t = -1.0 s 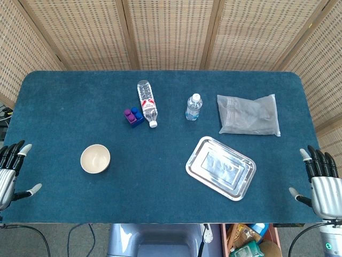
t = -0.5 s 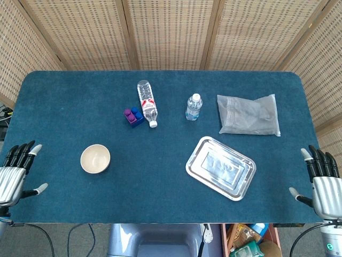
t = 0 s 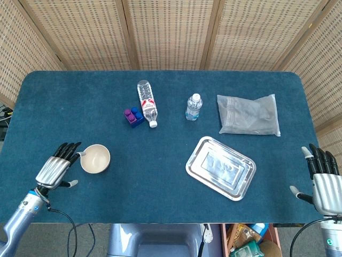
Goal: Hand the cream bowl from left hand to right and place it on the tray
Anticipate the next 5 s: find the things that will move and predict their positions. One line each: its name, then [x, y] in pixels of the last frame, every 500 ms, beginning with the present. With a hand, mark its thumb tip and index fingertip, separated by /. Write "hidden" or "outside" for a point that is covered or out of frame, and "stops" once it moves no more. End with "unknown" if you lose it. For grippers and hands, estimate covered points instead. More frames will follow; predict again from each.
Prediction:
cream bowl: [95, 159] [96, 158] [109, 153] [140, 149] [169, 152] [168, 156] [168, 156] [168, 156] [168, 156] [166, 155] [180, 152]
left robot hand: [77, 182]/[85, 154] [88, 171]/[91, 163] [99, 165]/[99, 159] [128, 159]/[130, 155] [155, 161]/[161, 152] [132, 164]/[144, 133] [64, 149]/[53, 111] [45, 147]/[29, 108] [44, 147]/[28, 108] [45, 147]/[28, 108] [46, 148]/[31, 109]
right robot hand: [291, 187]/[302, 148] [292, 186]/[305, 147] [293, 185]/[306, 146] [296, 184]/[310, 144] [300, 182]/[315, 143] [287, 181]/[295, 144] [241, 173]/[228, 146] [193, 169]/[178, 156] [179, 168]/[167, 157] [175, 167]/[166, 158] [188, 165]/[181, 157]

